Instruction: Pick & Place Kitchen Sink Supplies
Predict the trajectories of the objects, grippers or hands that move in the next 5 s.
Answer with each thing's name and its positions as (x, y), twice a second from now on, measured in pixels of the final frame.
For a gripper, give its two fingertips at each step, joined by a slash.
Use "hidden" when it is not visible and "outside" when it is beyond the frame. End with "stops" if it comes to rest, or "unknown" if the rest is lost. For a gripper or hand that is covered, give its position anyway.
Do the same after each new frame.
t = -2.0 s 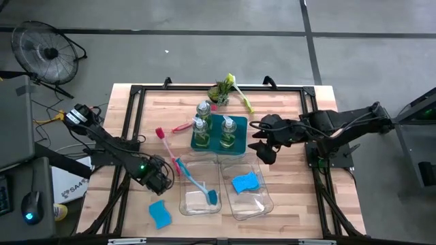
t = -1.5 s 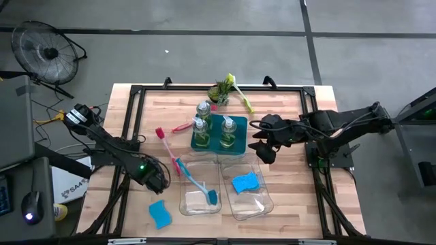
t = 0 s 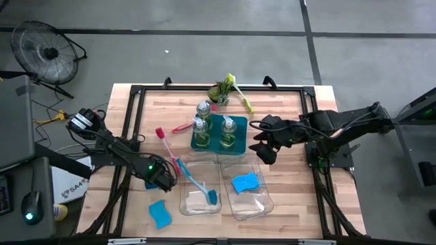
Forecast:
blue sponge: (151, 181) (150, 180) (150, 179) hidden (170, 164) (181, 156) (198, 153) (213, 152) stops
robot's left gripper: (144, 175)/(157, 180) (149, 176)/(156, 180) (150, 176)/(152, 178) (154, 174)/(154, 175) (165, 169)/(165, 171) (181, 157)/(181, 159) (199, 152)/(199, 154) (216, 153)/(216, 155) stops
robot's right gripper: (250, 148)/(254, 140) (250, 148)/(254, 139) (250, 148)/(254, 140) (251, 148)/(255, 140) (252, 153)/(254, 143) (241, 157)/(240, 145) (228, 159)/(227, 146) (222, 156)/(221, 143) (222, 156)/(221, 144) (220, 154)/(220, 146) (220, 153)/(220, 152)

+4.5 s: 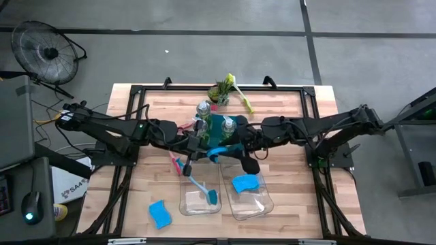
blue sponge: (217, 153) (216, 154) (216, 153) (215, 149) (219, 145) (240, 160) (243, 174) (243, 180) stops
robot's left gripper: (219, 154)/(218, 156) (219, 154)/(218, 156) (219, 153)/(218, 156) (219, 148)/(216, 162) (200, 133)/(198, 148) (192, 127)/(191, 142) stops
robot's right gripper: (220, 154)/(220, 146) (220, 153)/(220, 152) (220, 151)/(220, 151) (220, 147)/(220, 147) (226, 141)/(226, 141) (244, 154)/(244, 154) (252, 172)/(252, 172) (248, 176)/(248, 176) (252, 179)/(253, 179) stops

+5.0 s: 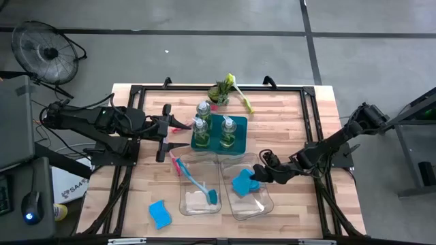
robot's left gripper: (191, 129)/(190, 144) (191, 129)/(190, 144) (191, 129)/(190, 144) (191, 129)/(190, 144) (191, 129)/(190, 144) (191, 129)/(190, 144) (191, 130)/(190, 144) (191, 130)/(189, 145) (191, 121)/(192, 136) (188, 100)/(192, 115) (181, 85)/(184, 100)
robot's right gripper: (250, 179)/(251, 179) (250, 180)/(251, 180) (250, 181)/(253, 181) (251, 186)/(255, 185) (252, 188)/(255, 187) (253, 180)/(257, 179) (260, 167)/(264, 166) (262, 144)/(265, 143) (262, 117)/(265, 114) (259, 96)/(264, 92) (252, 93)/(257, 90)

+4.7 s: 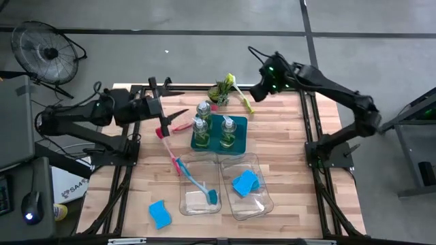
yellow-green dish brush: (240, 93) (240, 93) (240, 93) (240, 93) (240, 93) (240, 93) (240, 93) (239, 93) (240, 91) (245, 82) (251, 63)
robot's left gripper: (185, 93)/(189, 108) (181, 85)/(183, 100) stops
robot's right gripper: (254, 92)/(260, 88) (253, 95)/(258, 92) (247, 93)/(254, 89) (247, 99)/(256, 94) (242, 105)/(252, 99) (244, 107)/(252, 102) (245, 110)/(250, 106) (247, 108)/(251, 105) (249, 107)/(251, 106) (254, 98)/(257, 97) (259, 81)/(262, 81)

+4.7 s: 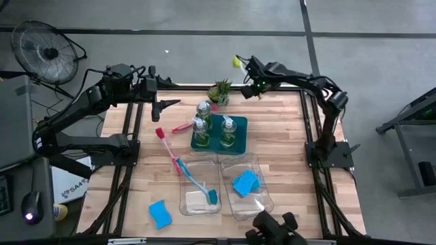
yellow-green dish brush: (247, 76) (254, 54) (261, 33) (260, 23) (256, 29) (247, 51) (238, 71) (232, 76) (229, 79) stops
robot's left gripper: (179, 87)/(181, 100) (179, 86)/(181, 99) (180, 82)/(182, 95) (186, 87)/(187, 100) (187, 90)/(188, 103) (190, 91)/(189, 105) (196, 83)/(195, 99) (227, 77)/(222, 94) (236, 76)/(231, 89) (235, 79)/(233, 86) (234, 84)/(233, 86)
robot's right gripper: (255, 93)/(257, 92) (263, 74)/(266, 73) (264, 59)/(267, 58) (255, 49)/(258, 47) (243, 55)/(244, 52) (241, 80)/(240, 76) (230, 102)/(229, 99) (229, 105)/(227, 102) (228, 107)/(227, 104) stops

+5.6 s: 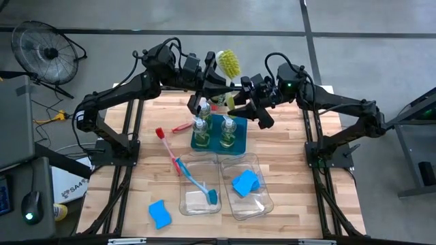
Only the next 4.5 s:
yellow-green dish brush: (229, 81) (227, 79) (222, 74) (213, 99) (203, 131) (195, 153) (187, 161) (184, 165) (186, 171) (187, 183)
robot's left gripper: (234, 84)/(233, 86) (233, 84)/(232, 86) (226, 76)/(226, 78) (213, 100)/(214, 102) (200, 133)/(200, 135) (190, 152)/(189, 154) (187, 156)/(186, 157) (187, 160)/(185, 161) (189, 168)/(187, 169) (189, 182)/(187, 182)
robot's right gripper: (229, 114)/(226, 106) (236, 105)/(234, 92) (257, 99)/(261, 89) (263, 102)/(268, 93) (263, 103)/(269, 94) stops

